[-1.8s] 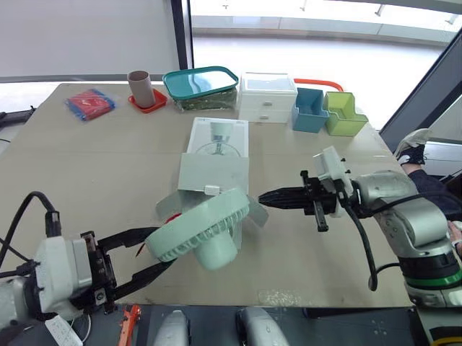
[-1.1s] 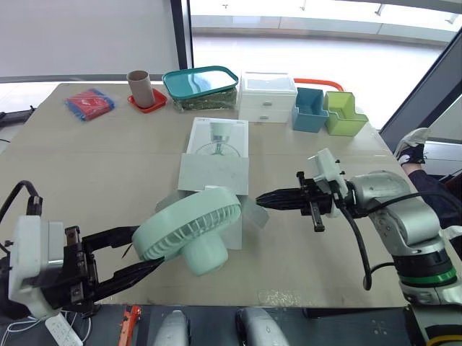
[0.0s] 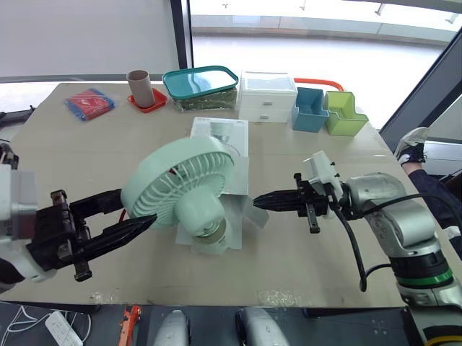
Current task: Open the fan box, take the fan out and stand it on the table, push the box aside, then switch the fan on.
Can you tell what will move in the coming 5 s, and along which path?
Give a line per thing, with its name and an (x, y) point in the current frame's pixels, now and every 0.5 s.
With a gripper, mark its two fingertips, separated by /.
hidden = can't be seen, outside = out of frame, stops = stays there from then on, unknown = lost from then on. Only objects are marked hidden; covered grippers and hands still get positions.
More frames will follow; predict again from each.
mint green desk fan: (186, 194) (153, 150) (105, 110) (89, 125) (74, 139) (68, 144) (70, 143) (71, 143) stops
left gripper: (157, 216)/(137, 192) (120, 176)/(97, 152) (69, 132)/(42, 115) (59, 141)/(35, 115) (49, 150)/(27, 114) (50, 154)/(27, 114) (58, 154)/(31, 114) (63, 153)/(35, 114) (56, 144)/(35, 113) (49, 135)/(35, 113) (47, 125)/(36, 112)
right gripper: (253, 204)/(253, 200) (250, 202)/(250, 197) (247, 203)/(248, 199) (240, 198)/(240, 194) (233, 193)/(233, 189) (229, 191)/(229, 187) (227, 192)/(228, 187) (226, 192)/(227, 188) (226, 193)/(226, 188) stops

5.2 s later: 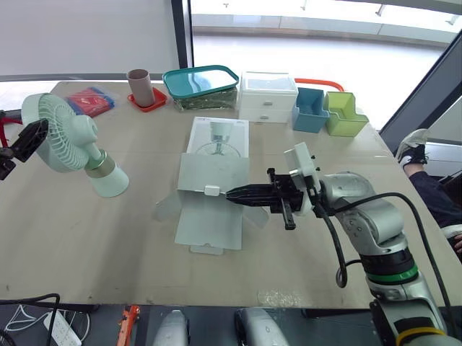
white cardboard fan box: (214, 180) (214, 180) (214, 180) (214, 180) (214, 180) (212, 185) (208, 195) (274, 167) (297, 178) (307, 181) (303, 182)
left gripper: (48, 120)/(36, 112) (41, 88)/(38, 94) (94, 146)/(85, 137) (147, 204)/(133, 180) (171, 227)/(153, 197) (175, 230)/(156, 200) (181, 231)/(161, 202) (191, 230)/(172, 200) (188, 227)/(171, 198) (191, 226)/(175, 197) (195, 226)/(180, 197)
right gripper: (225, 197)/(226, 192) (225, 197)/(226, 193) (230, 197)/(235, 178) (235, 196)/(243, 163) (250, 205)/(263, 175) (250, 206)/(260, 187) (252, 193)/(254, 190) (305, 185)/(307, 182) (334, 195)/(336, 192) (345, 199)/(355, 186) (337, 203)/(360, 176)

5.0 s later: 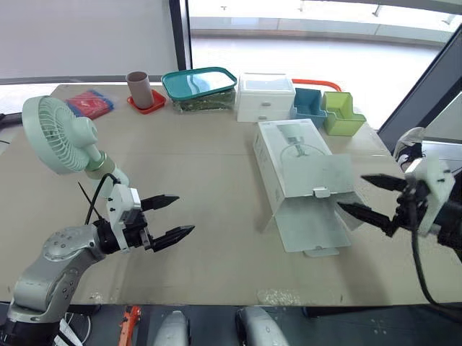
mint green desk fan: (74, 143) (74, 143) (74, 143) (74, 143) (74, 143) (74, 143) (75, 143) (80, 142) (83, 142) (113, 134) (151, 131)
left gripper: (195, 226)/(180, 197) (191, 215)/(169, 187) (140, 186)/(95, 172) (84, 160)/(29, 162) (70, 146)/(21, 155) (79, 144)/(34, 153) (86, 141)/(43, 149) (77, 138)/(47, 146) (79, 139)/(49, 147) (109, 133)/(82, 140) (147, 132)/(122, 136)
right gripper: (337, 203)/(360, 176) (261, 168)/(276, 136) (224, 181)/(231, 150) (212, 187)/(218, 155) (212, 191)/(219, 160) (214, 194)/(221, 163) (215, 194)/(222, 163) (218, 195)/(226, 165) (219, 195)/(227, 165) (215, 193)/(224, 162) (195, 179)/(209, 152)

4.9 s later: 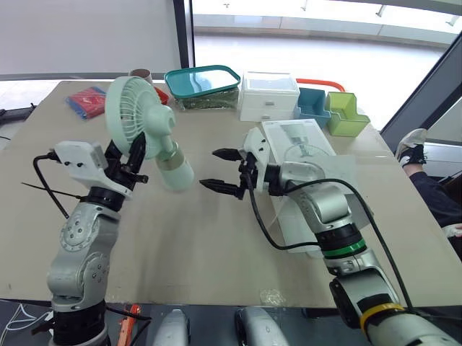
mint green desk fan: (147, 130) (168, 135) (170, 138) (170, 138) (170, 138) (170, 137) (181, 132) (189, 130) (196, 162) (198, 173) (198, 173)
left gripper: (143, 131)/(117, 136) (165, 137)/(140, 138) (168, 138)/(143, 140) (168, 139)/(143, 140) (168, 139)/(143, 140) (176, 140)/(141, 137) (143, 133)/(107, 125) (129, 165)/(104, 155) (144, 189)/(136, 185) (168, 204)/(165, 202) (186, 209)/(183, 207)
right gripper: (199, 181)/(212, 153) (179, 172)/(196, 147) (173, 168)/(191, 146) (180, 158)/(188, 147) (182, 155)/(188, 148) (181, 154)/(188, 147) (190, 150)/(196, 142) (198, 151)/(204, 144) (204, 180)/(210, 172) (207, 190)/(212, 182) (207, 190)/(212, 183)

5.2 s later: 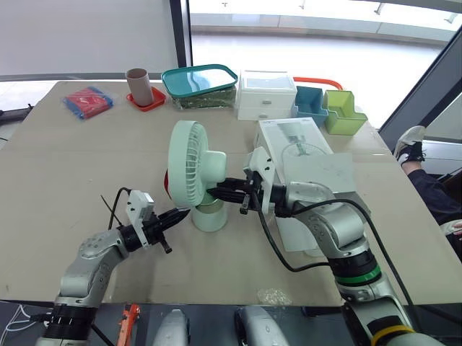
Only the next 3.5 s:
left gripper: (190, 210)/(188, 208) (193, 210)/(191, 208) (194, 210)/(192, 208) (195, 210)/(193, 208) (195, 211)/(193, 210) (172, 199)/(168, 196) (175, 198)/(161, 186) (176, 199)/(159, 182)
right gripper: (206, 190)/(212, 183) (207, 190)/(212, 183) (207, 190)/(212, 183) (208, 191)/(213, 184) (208, 191)/(213, 184) (207, 191)/(212, 183) (208, 199)/(217, 174) (221, 201)/(232, 169)

